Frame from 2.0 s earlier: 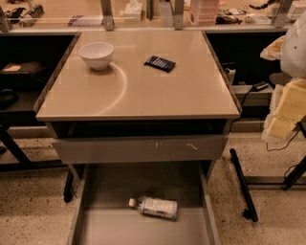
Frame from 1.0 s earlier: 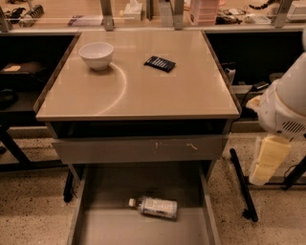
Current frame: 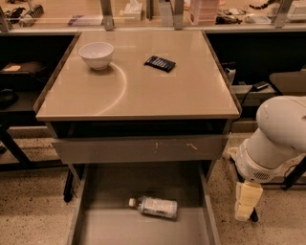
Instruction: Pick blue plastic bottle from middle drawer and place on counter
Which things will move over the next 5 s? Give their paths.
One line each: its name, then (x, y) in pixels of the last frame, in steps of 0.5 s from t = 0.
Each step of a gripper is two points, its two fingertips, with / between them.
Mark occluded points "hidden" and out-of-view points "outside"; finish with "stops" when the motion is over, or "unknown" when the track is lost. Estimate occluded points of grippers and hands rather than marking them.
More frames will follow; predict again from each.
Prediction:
robot gripper: (240, 219)/(229, 151) (232, 227)/(223, 163) (217, 233)/(214, 174) (203, 236)/(206, 181) (198, 233)/(205, 181) (192, 232)/(200, 181) (183, 234)/(189, 183) (178, 236)/(178, 185) (172, 235)/(171, 185) (167, 233)/(165, 185) (162, 228)/(161, 189)

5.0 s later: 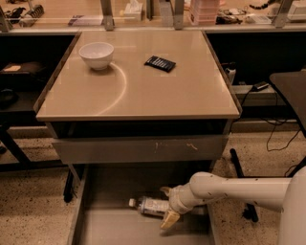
blue plastic bottle: (155, 207) (155, 208) (154, 209) (156, 209) (162, 208) (176, 198) (193, 196) (191, 190) (189, 185) (180, 161) (176, 140)
robot gripper: (162, 228)/(161, 189) (159, 219)/(159, 196) (158, 218)/(159, 197) (159, 219)/(159, 197) (166, 219)/(166, 197) (183, 212)/(182, 186) (199, 212)/(197, 183) (198, 207)/(196, 177) (197, 202)/(194, 170) (190, 178)/(185, 145) (186, 156)/(182, 123)

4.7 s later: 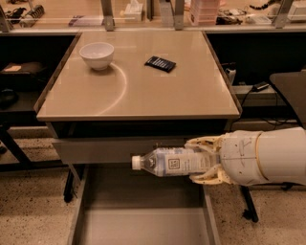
blue plastic bottle: (180, 161) (174, 130) (169, 111) (164, 98) (160, 86) (161, 83) (166, 73) (169, 67) (174, 73) (177, 79) (177, 79)
robot gripper: (190, 178)/(185, 145) (184, 145)/(181, 112) (179, 124)/(176, 94) (174, 111)/(171, 83) (169, 97)/(166, 73) (169, 94)/(167, 71) (171, 85)/(173, 64) (172, 78)/(177, 59) (176, 83)/(180, 64) (179, 88)/(183, 69) (179, 88)/(183, 69)

